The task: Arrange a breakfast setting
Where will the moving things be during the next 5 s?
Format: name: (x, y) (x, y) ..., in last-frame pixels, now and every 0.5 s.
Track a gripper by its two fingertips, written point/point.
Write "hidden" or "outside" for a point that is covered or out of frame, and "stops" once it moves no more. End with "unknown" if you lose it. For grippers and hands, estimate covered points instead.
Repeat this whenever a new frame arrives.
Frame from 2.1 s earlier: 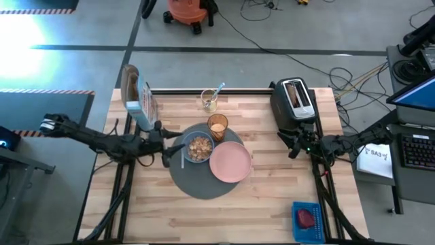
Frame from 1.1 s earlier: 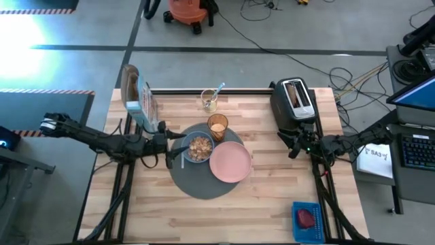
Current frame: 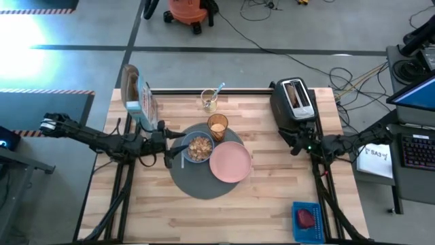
robot's left gripper: (187, 135)/(189, 145) (188, 138)/(189, 149) (188, 139)/(189, 149) (188, 141)/(189, 151) (188, 144)/(188, 154) (188, 148)/(187, 158) stops
robot's right gripper: (279, 131)/(280, 129) (284, 125)/(284, 123) (285, 118)/(288, 117) (288, 110)/(293, 108) (283, 105)/(287, 103) (290, 93)/(296, 92) (290, 93)/(296, 91) (290, 90)/(293, 89) (287, 93)/(289, 92) (292, 89)/(292, 89) (298, 87)/(298, 87)

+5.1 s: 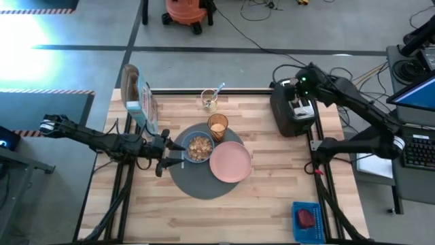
slice of toast: (291, 91) (275, 95) (251, 138) (240, 153) (232, 165) (231, 168) stops
robot's left gripper: (186, 150)/(185, 160) (186, 150)/(185, 160) (186, 150)/(185, 159) (186, 153)/(184, 162) (186, 154)/(184, 164) (186, 154)/(184, 164) (186, 154)/(184, 164) (186, 158)/(182, 169) stops
robot's right gripper: (298, 86)/(298, 86) (282, 89)/(282, 89) (254, 130)/(254, 130) (238, 148)/(238, 148) (231, 156)/(232, 156) (236, 156)/(238, 153) (256, 177)/(258, 176) (276, 208)/(281, 205) (298, 219)/(306, 217) (301, 225)/(308, 222) (307, 225)/(314, 221)

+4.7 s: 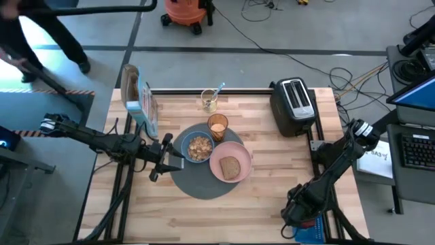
dark red food piece: (307, 218) (311, 218) (311, 218) (314, 218) (315, 218) (316, 221) (314, 230) (282, 212) (249, 171) (240, 153) (237, 150)
orange vacuum cleaner: (186, 7) (184, 8) (179, 11) (172, 14) (147, 22) (118, 29) (108, 32) (109, 31) stops
robot's right gripper: (303, 223)/(310, 220) (307, 225)/(314, 221) (307, 225)/(315, 220) (307, 223)/(316, 215) (307, 222)/(314, 214) (308, 223)/(312, 216) (309, 234)/(312, 227) (280, 220)/(282, 213) (246, 172)/(250, 165) (238, 157)/(243, 151) (238, 155)/(245, 147)

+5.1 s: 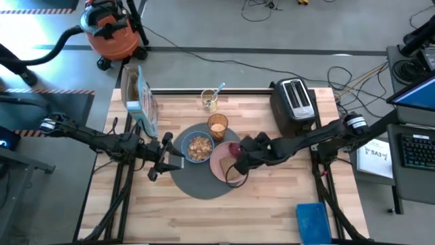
spoon with light blue handle: (215, 95) (215, 95) (215, 95) (215, 95) (215, 95) (215, 95) (215, 93) (215, 92) (217, 93) (213, 120) (211, 135)
robot's left gripper: (185, 157)/(182, 168) (185, 157)/(181, 167) (185, 157)/(181, 167) (184, 155)/(180, 166) (184, 154)/(180, 166) (184, 155)/(180, 166) (184, 155)/(180, 166) (184, 155)/(180, 166) (183, 154)/(179, 165) (184, 149)/(182, 160) (185, 146)/(182, 157)
robot's right gripper: (237, 154)/(244, 145) (236, 108)/(245, 105) (230, 86)/(237, 85) (222, 85)/(228, 85) (214, 81)/(220, 81) (215, 85)/(219, 85) (216, 84)/(217, 84) (219, 74)/(220, 74) (227, 80)/(227, 80) (221, 109)/(221, 109) (218, 126)/(218, 125)

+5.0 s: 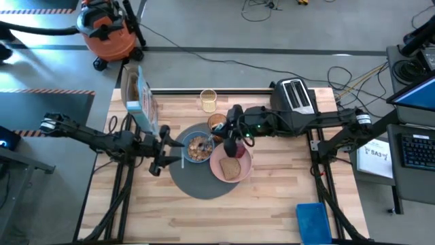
spoon with light blue handle: (211, 135) (208, 145) (206, 152) (206, 152) (205, 154) (205, 156) (201, 160) (183, 167) (171, 178) (173, 175) (178, 173)
orange vacuum cleaner: (109, 31) (84, 33) (55, 34) (23, 28) (9, 23) stops
robot's left gripper: (185, 146)/(182, 157) (195, 151)/(193, 162) (200, 149)/(199, 161) (205, 149)/(204, 159) (206, 152)/(206, 157) (205, 156)/(205, 156) (200, 158)/(200, 159) (181, 165)/(181, 165) (168, 174)/(168, 174) (171, 172)/(170, 172) (177, 171)/(177, 171)
robot's right gripper: (218, 126)/(218, 125) (212, 137)/(212, 136) (211, 144)/(211, 143) (210, 147)/(210, 146) (210, 147)/(210, 146) (210, 148)/(210, 147) (223, 147)/(222, 142) (236, 135)/(237, 128) stops

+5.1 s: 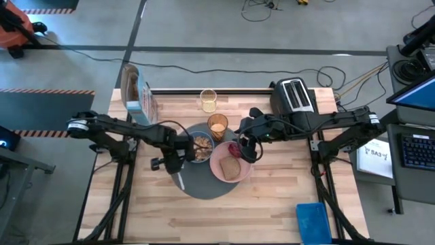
spoon with light blue handle: (178, 173) (182, 168) (185, 165) stops
robot's left gripper: (178, 171)/(177, 171) (181, 166)/(179, 167) (183, 162)/(182, 162) (179, 160)/(177, 161) (176, 162)/(174, 163) (174, 163)/(173, 164) (183, 163)/(182, 164) (184, 162)/(183, 163) (178, 161)/(178, 163) (174, 157)/(173, 159) (169, 153)/(169, 155)

